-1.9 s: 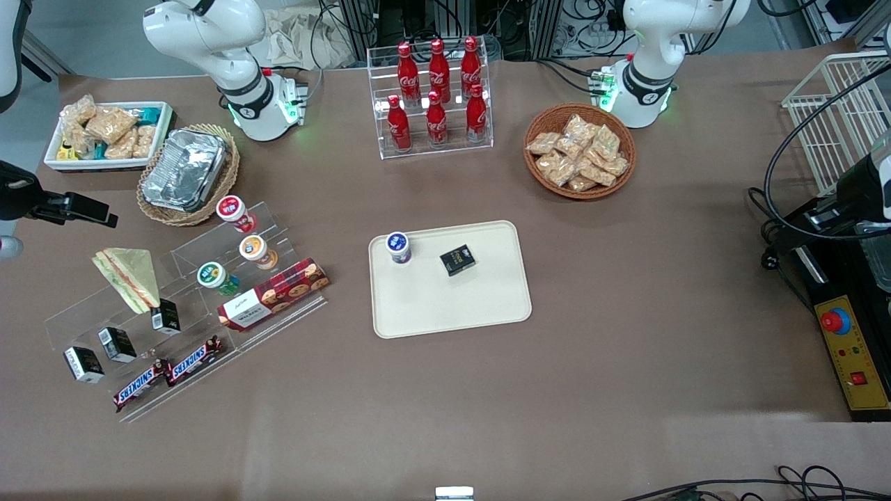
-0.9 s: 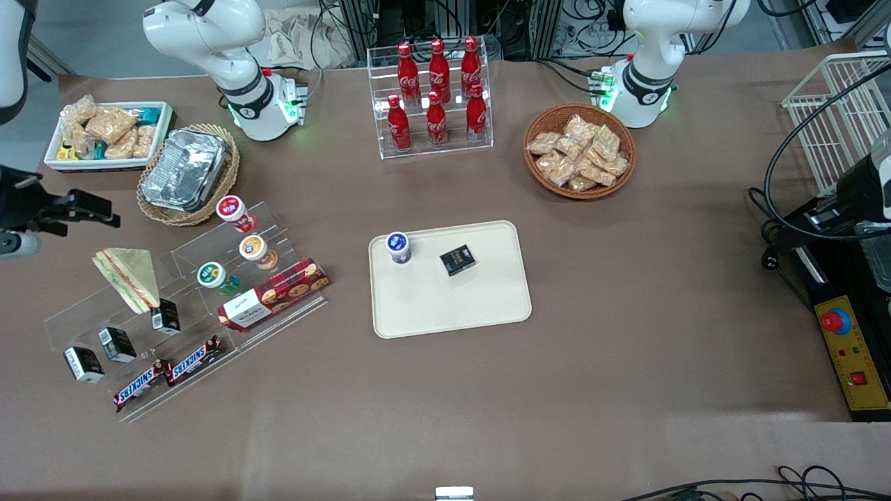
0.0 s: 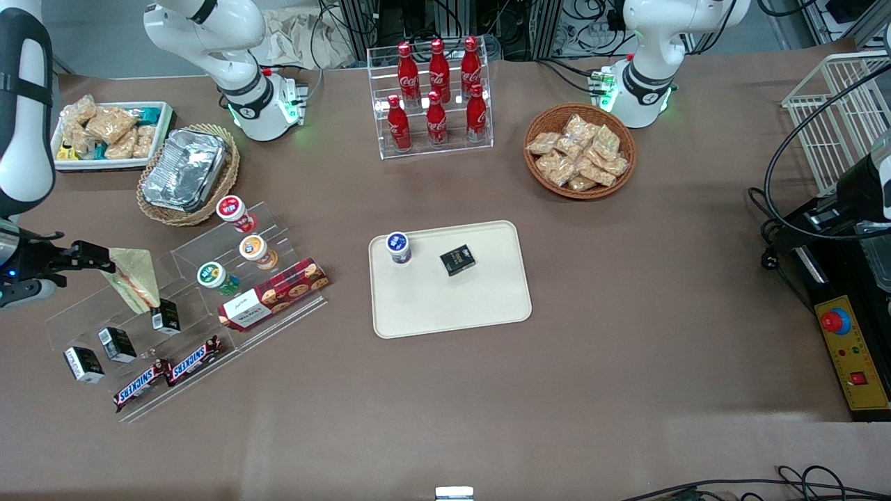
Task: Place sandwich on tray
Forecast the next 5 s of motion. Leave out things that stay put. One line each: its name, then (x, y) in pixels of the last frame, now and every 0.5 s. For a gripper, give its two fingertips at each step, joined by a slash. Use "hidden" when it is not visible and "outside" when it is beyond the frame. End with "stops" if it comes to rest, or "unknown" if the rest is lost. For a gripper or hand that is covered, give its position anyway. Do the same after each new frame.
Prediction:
wrapped triangular sandwich: (129, 277) (129, 277) (129, 278) (128, 280) (134, 279) (170, 268) (249, 247) (347, 232) (398, 229) (411, 241) (422, 247)
gripper: (68, 282)/(113, 269) (82, 286)/(124, 272) (103, 291)/(143, 277) (120, 289)/(143, 281) (130, 286)/(145, 280) (161, 277)/(170, 270) (246, 252)/(253, 243) (348, 241)/(352, 233) (399, 235)/(403, 227) (409, 251)/(412, 243) (418, 254)/(420, 247)

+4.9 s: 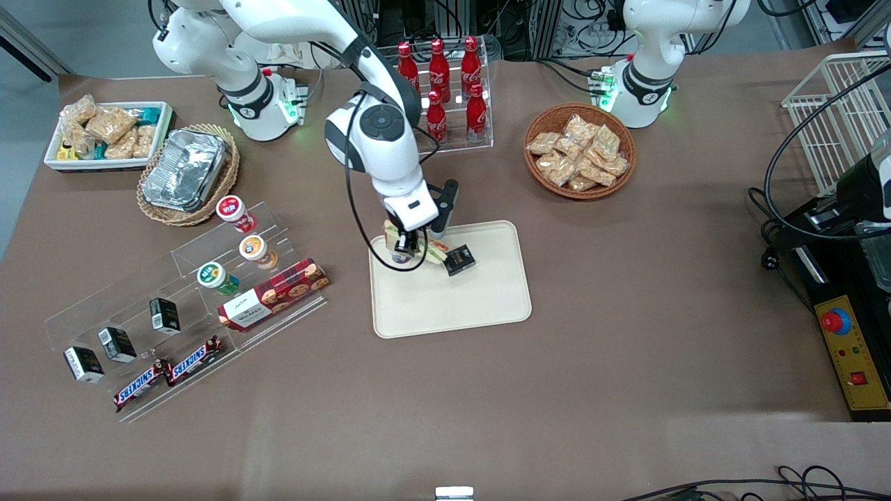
wrapped triangular sandwich: (419, 245) (433, 256) (445, 269) (457, 283) (455, 295) (455, 299) stops
gripper: (416, 252)/(419, 245) (428, 264)/(430, 256) (445, 276)/(446, 269) (456, 297)/(457, 290) (453, 307)/(454, 300) (455, 309)/(456, 302) (456, 313)/(458, 299) (450, 318)/(456, 287) (374, 304)/(395, 270) (240, 309)/(285, 282) (112, 292)/(168, 275)

